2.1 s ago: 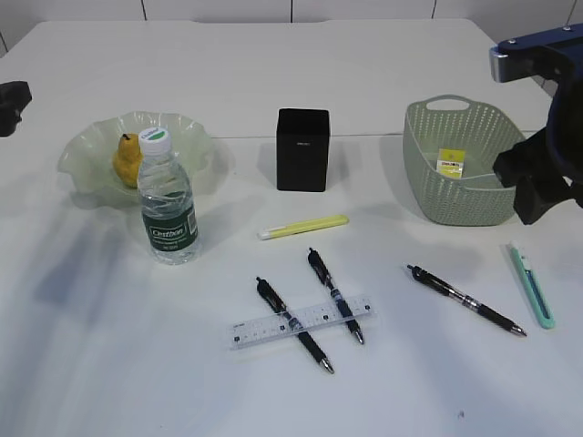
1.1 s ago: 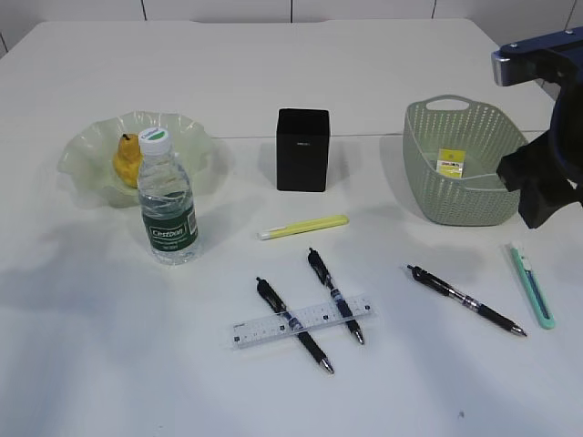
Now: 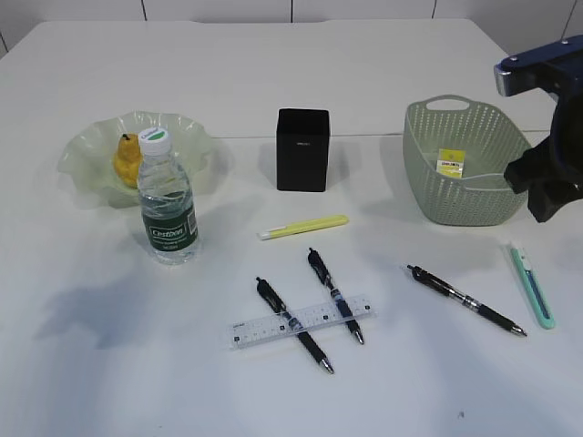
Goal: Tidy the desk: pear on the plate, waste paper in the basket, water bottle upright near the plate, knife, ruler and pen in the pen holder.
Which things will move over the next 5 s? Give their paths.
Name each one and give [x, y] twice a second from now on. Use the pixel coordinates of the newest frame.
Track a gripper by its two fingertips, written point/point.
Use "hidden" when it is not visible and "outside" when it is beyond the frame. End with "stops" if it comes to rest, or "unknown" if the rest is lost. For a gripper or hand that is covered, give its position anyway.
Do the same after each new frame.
teal utility knife: [532, 285] [532, 285] [532, 285] [532, 285] [532, 285] [532, 285] [532, 285] [532, 286] [530, 289] [542, 262] [558, 232]
robot's right gripper: [544, 212]/outside [536, 258]/[576, 252] [514, 274]/[552, 269] [524, 266]/[562, 265] [520, 262]/[557, 262] [514, 272]/[551, 271] [509, 275]/[546, 275] [514, 280]/[537, 280] [524, 282]/[533, 282] [534, 256]/[544, 256] [553, 222]/[563, 222]

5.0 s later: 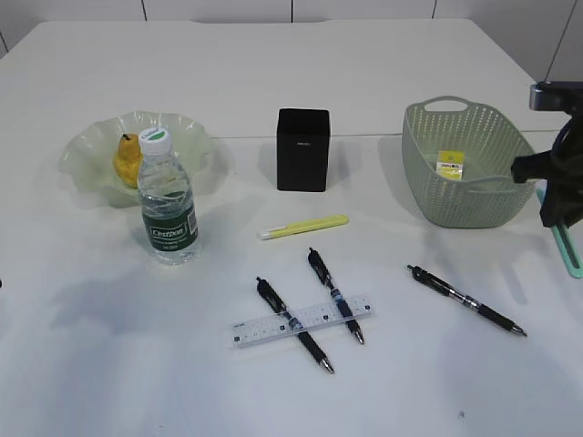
teal utility knife: [558, 232] [569, 194] [524, 176] [448, 118] [385, 68] [343, 47] [314, 38] [303, 57] [299, 80] [300, 115] [304, 133]
robot's right gripper: [553, 222]/[563, 222] [576, 185]/outside [511, 171]/[521, 170] [429, 81]/[439, 78] [366, 34]/[375, 31] [333, 27]/[341, 24] [309, 18]/[318, 16] [297, 49]/[305, 47] [294, 80]/[302, 78] [290, 85]/[308, 81] [294, 70]/[312, 66]

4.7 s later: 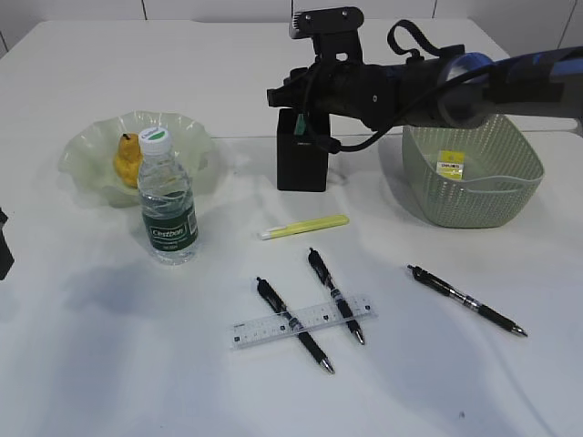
robot's left gripper: outside outside outside/[1, 266] outside/[2, 265] outside outside outside/[0, 260] outside/[4, 252] outside/[4, 251] outside/[7, 246] outside/[7, 245]
robot's right gripper: [290, 87]/[308, 84] [299, 63]/[318, 58] [340, 41]/[361, 34] [384, 75]/[406, 67] [382, 47]/[405, 39] [365, 68]/[386, 59] [356, 57]/[375, 45] [317, 48]/[334, 37] [271, 81]/[284, 69] [267, 90]/[275, 73] [264, 86]/[270, 68]

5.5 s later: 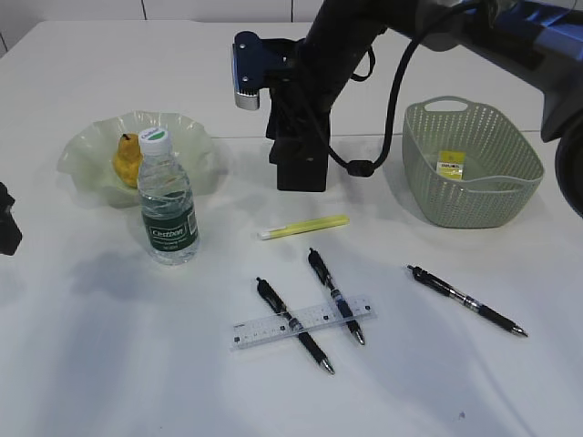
robot's right gripper: [280, 156]/[277, 136] [277, 189]/[272, 168] [277, 205]/[272, 184] [275, 215]/[270, 194] [276, 221]/[271, 200] [276, 221]/[271, 199] [279, 221]/[274, 199] [279, 221]/[274, 198] [281, 222]/[276, 199] [284, 224]/[279, 201] [285, 233]/[280, 210]

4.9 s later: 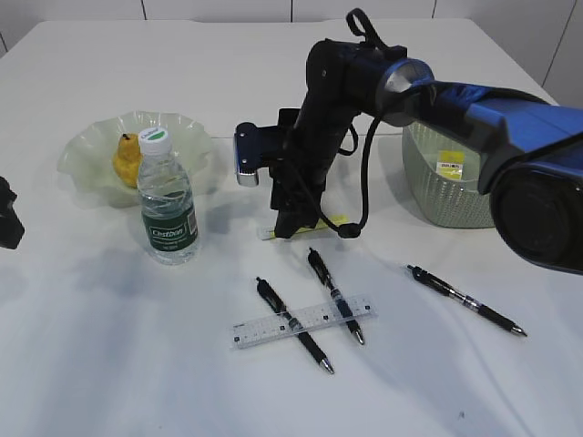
yellow utility knife: [303, 227] [303, 227] [303, 227] [304, 227] [306, 228] [311, 229] [313, 218] [305, 196] [297, 165] [296, 138] [302, 111]
robot's left gripper: outside/[10, 238] outside/[10, 238] outside/[10, 238] outside/[10, 238] outside/[10, 238] outside/[10, 238] outside/[10, 238] outside/[9, 240] outside/[7, 244] outside/[5, 249] outside/[4, 250]
robot's right gripper: [284, 230]/[280, 208] [285, 235]/[280, 212] [285, 241]/[280, 218] [282, 242]/[279, 219] [281, 237]/[279, 224] [284, 234]/[283, 226] [283, 221]/[283, 213] [277, 198]/[276, 190] [269, 163]/[269, 155] [268, 137]/[268, 128] [279, 100]/[279, 91]

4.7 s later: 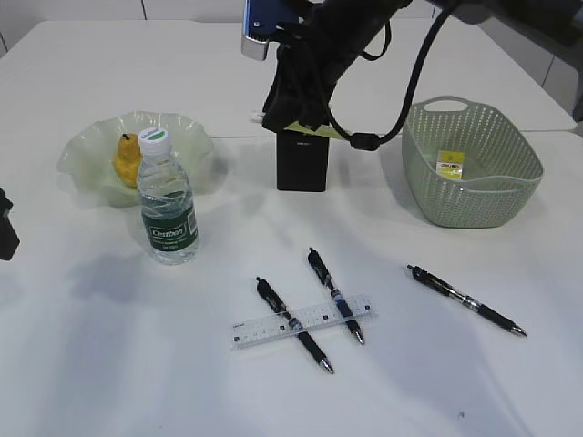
yellow utility knife: [299, 127] [304, 100] [293, 87] [276, 80] [277, 71] [277, 85] [278, 97] [300, 132] [305, 137] stops
robot's right gripper: [274, 121]/[274, 112] [286, 85]/[286, 77] [270, 67]/[271, 59] [260, 62]/[263, 54] [263, 53]/[267, 46] [264, 63]/[269, 57] [265, 77]/[271, 71] [263, 78]/[273, 69] [266, 89]/[276, 82] [294, 79]/[307, 76] [333, 68]/[351, 69]

